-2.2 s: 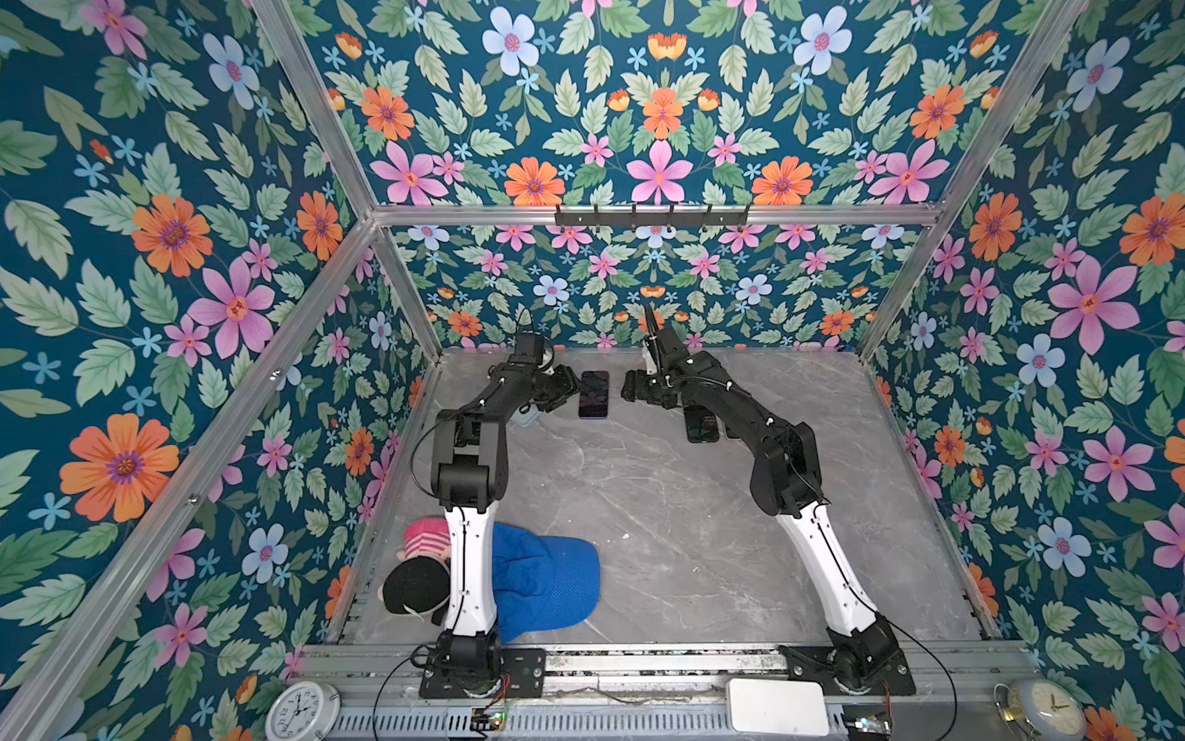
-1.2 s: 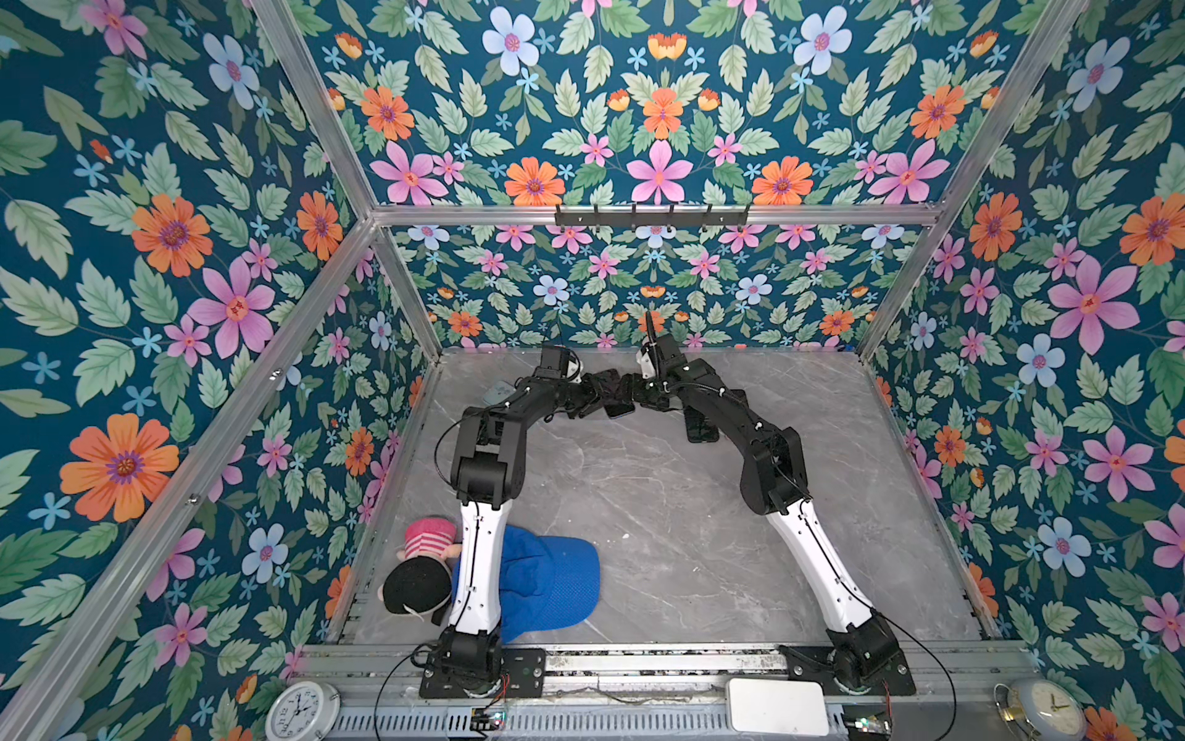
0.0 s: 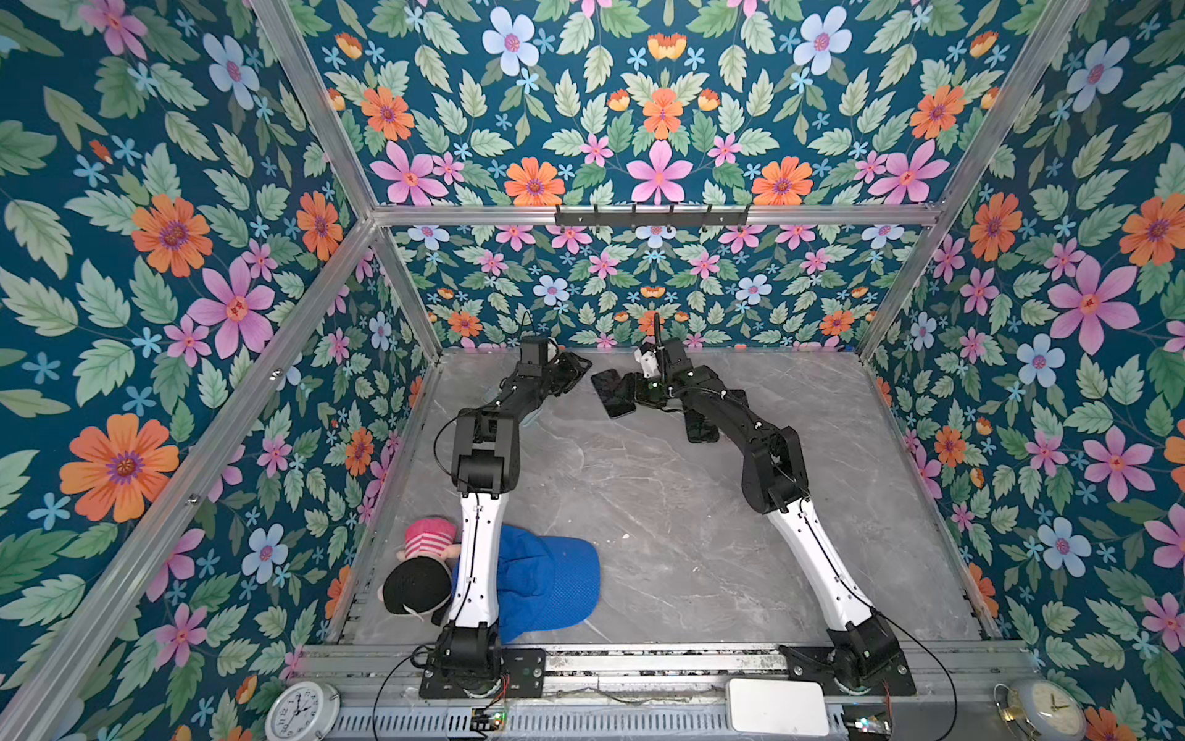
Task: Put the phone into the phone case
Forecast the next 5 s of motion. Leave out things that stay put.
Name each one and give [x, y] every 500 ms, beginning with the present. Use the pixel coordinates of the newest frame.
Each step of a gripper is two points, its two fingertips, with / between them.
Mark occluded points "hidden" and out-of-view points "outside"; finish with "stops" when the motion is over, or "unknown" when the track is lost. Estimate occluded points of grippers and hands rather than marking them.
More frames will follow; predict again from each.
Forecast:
black phone: [613, 393] [617, 399] [624, 412] [633, 430] [637, 435] [638, 438] [643, 446] [648, 454] [650, 461] [654, 471] [668, 493]
light blue phone case: [515, 404] [515, 404] [515, 404] [515, 404] [515, 404] hidden hidden [515, 404] [516, 405] [527, 414] [556, 431]
robot's left gripper: [580, 371]/[589, 361] [596, 366]/[603, 356] [609, 382]/[614, 376] [610, 404]/[615, 398] [590, 407]/[599, 398] [570, 412]/[579, 402] [511, 422]/[522, 411] [496, 423]/[506, 414] [501, 415]/[505, 412] [510, 419]/[511, 418] [541, 440]/[542, 440]
robot's right gripper: [615, 396]/[633, 401] [616, 396]/[634, 401] [621, 406]/[640, 410] [622, 423]/[648, 424] [624, 440]/[653, 431] [624, 437]/[650, 430] [630, 447]/[657, 439] [632, 453]/[659, 444] [633, 458]/[659, 449] [637, 466]/[664, 457] [654, 493]/[682, 482]

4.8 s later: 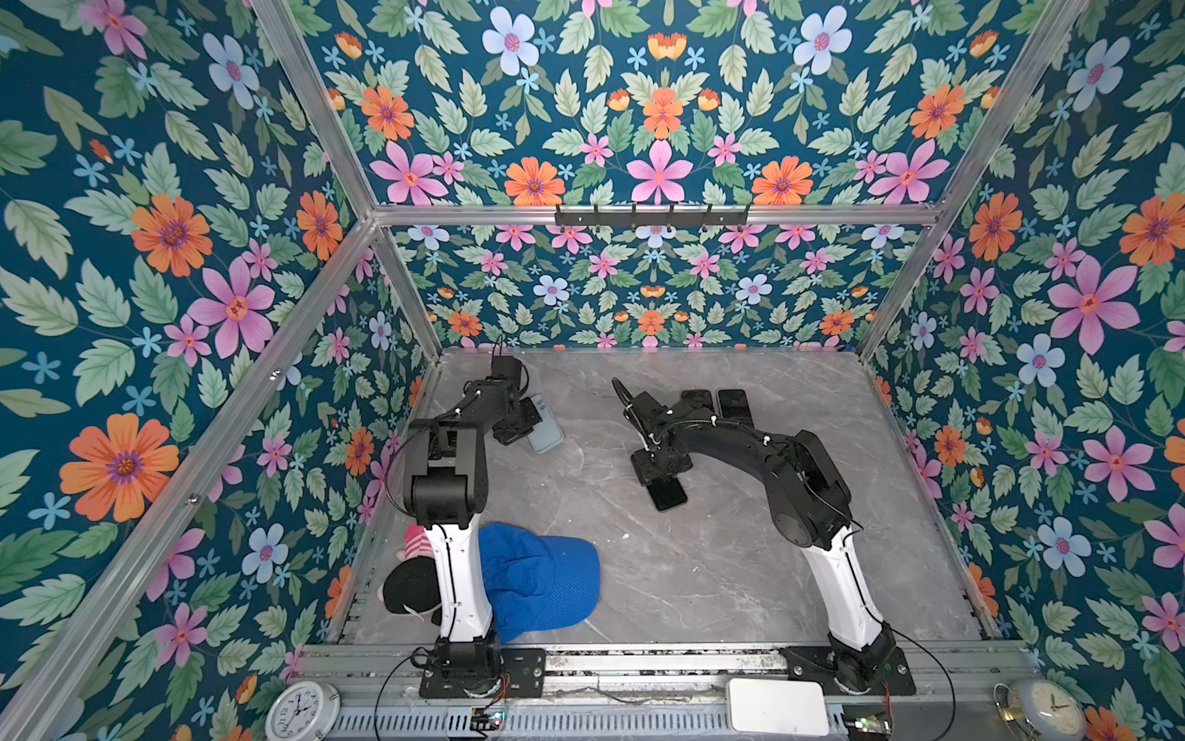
black phone: [661, 482] [680, 511] [687, 525] [684, 525] [679, 522] [677, 520] [676, 519] [676, 515] [676, 500] [676, 484] [679, 456]
light blue phone case: [539, 424] [582, 441] [607, 448] [611, 448] [611, 448] [611, 448] [611, 448] [611, 448] hidden hidden [611, 448]
robot's left gripper: [527, 431]/[527, 431] [569, 450]/[569, 449] [596, 459]/[603, 456] [613, 468]/[625, 461] [635, 492]/[644, 486] [645, 495]/[651, 489] [652, 492]/[655, 489] [652, 493]/[654, 491] [654, 485]/[655, 484] [650, 460]/[651, 459] [648, 436]/[648, 434]
robot's right gripper: [644, 479]/[671, 469] [668, 511]/[696, 501] [670, 525]/[699, 516] [667, 523]/[696, 514] [661, 518]/[690, 510] [658, 515]/[686, 507] [656, 514]/[685, 506] [657, 515]/[685, 507] [654, 503]/[687, 492] [687, 475]/[715, 482] [709, 459]/[719, 477]

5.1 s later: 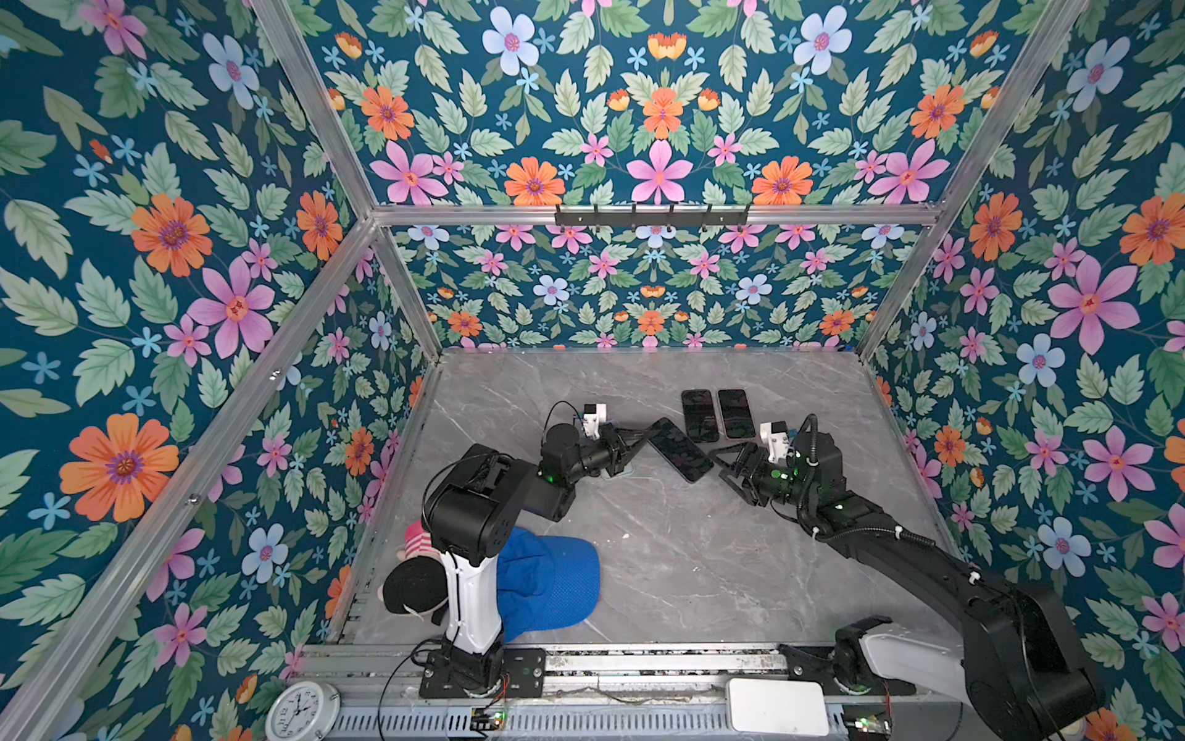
black phone: [679, 450] [678, 439] [678, 439] [678, 437] [678, 437] [679, 437] [676, 439] [670, 446] [663, 455] [667, 461] [668, 473]
light blue phone case: [611, 448] [611, 448] [611, 448] [611, 448] [611, 448] [611, 448] [611, 448] [611, 448] [612, 450] [618, 465] [631, 485]
robot's left gripper: [647, 433]/[648, 431] [645, 426]/[645, 425] [646, 425]/[645, 424] [646, 424]/[646, 423] [646, 425]/[646, 424] [647, 429]/[647, 420] [624, 412]/[635, 401] [589, 413]/[606, 403] [594, 411]/[611, 403] [599, 436]/[614, 429] [598, 468]/[614, 459]
robot's right gripper: [709, 454]/[718, 472] [710, 454]/[713, 472] [707, 449]/[707, 461] [701, 451]/[701, 456] [701, 451]/[701, 454] [701, 448]/[701, 450] [701, 445]/[701, 447] [692, 451]/[693, 453] [687, 458]/[688, 460] [689, 462]/[690, 464] [695, 473]/[696, 475]

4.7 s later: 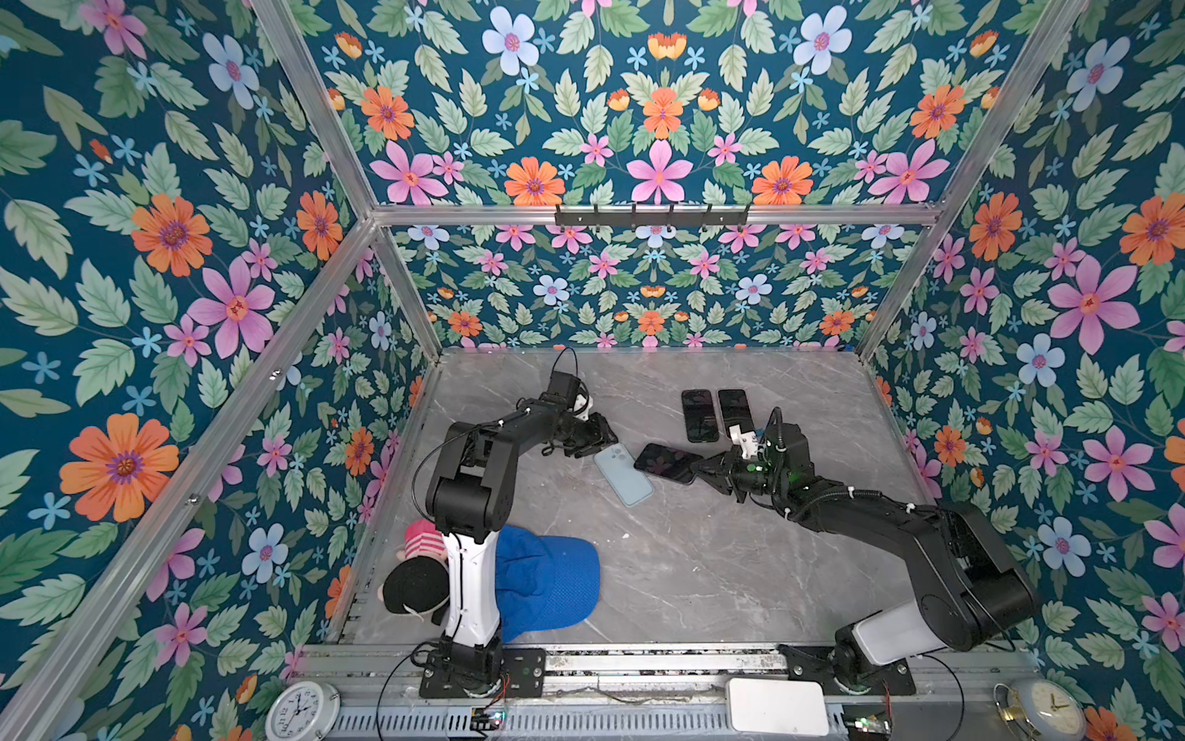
black phone: [668, 463] [667, 480] [659, 488] [651, 491] stops
light blue phone case: [622, 474] [638, 493] stops
robot's left gripper: [601, 448]/[617, 441] [604, 479]/[619, 470] stops
robot's right gripper: [691, 466]/[692, 468] [691, 481]/[692, 483] [681, 492]/[682, 494] [671, 493]/[672, 495] [671, 495]/[672, 497] [668, 497]/[669, 499] [667, 496]/[668, 498] [666, 497]/[667, 500] [667, 505]/[673, 514] [668, 511]/[680, 523] [664, 517]/[671, 522]

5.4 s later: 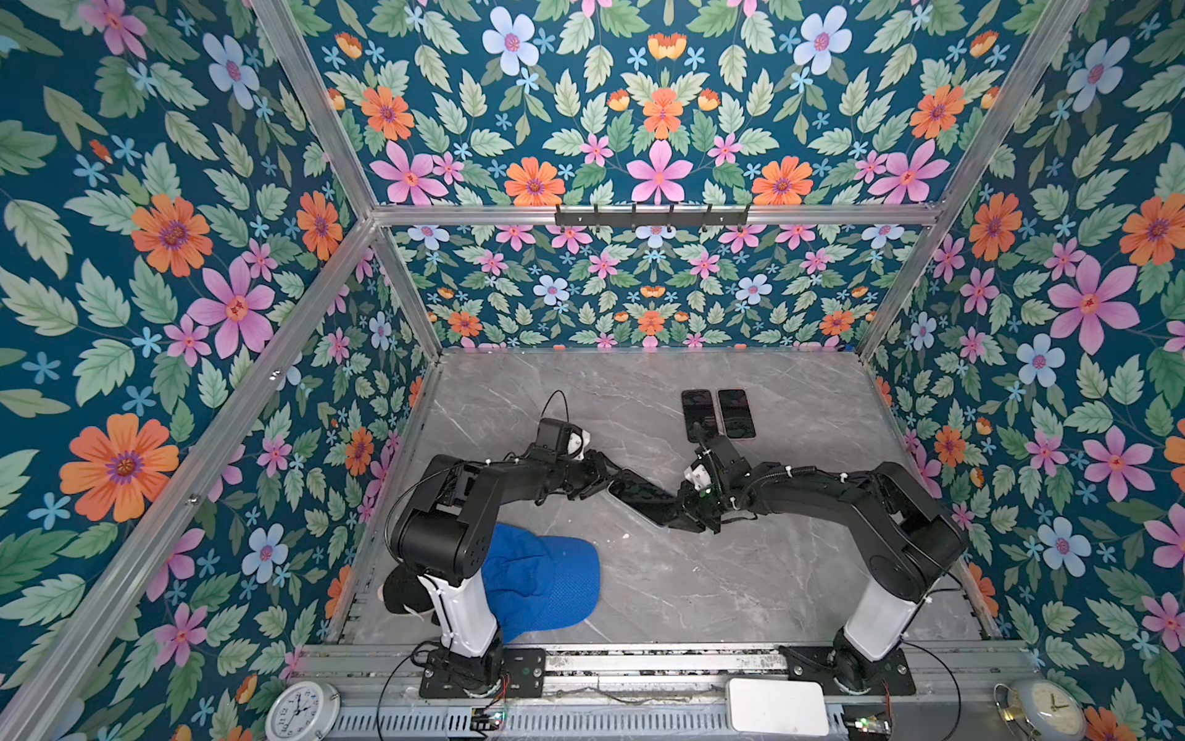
robot's left gripper: [610, 484]/[623, 474] [606, 483]/[620, 473] [597, 497]/[615, 485] [614, 501]/[630, 490] [624, 491]/[639, 480] [630, 485]/[643, 475] [631, 484]/[645, 474] [632, 484]/[645, 474] [616, 505]/[631, 496] [631, 519]/[641, 514] [632, 520]/[641, 517]
robot's right gripper: [662, 520]/[667, 523] [661, 518]/[667, 522] [667, 499]/[678, 503] [666, 499]/[680, 502] [658, 511]/[670, 514] [661, 510]/[672, 513] [664, 511]/[671, 512] [664, 514]/[667, 515] [666, 508]/[678, 510] stops

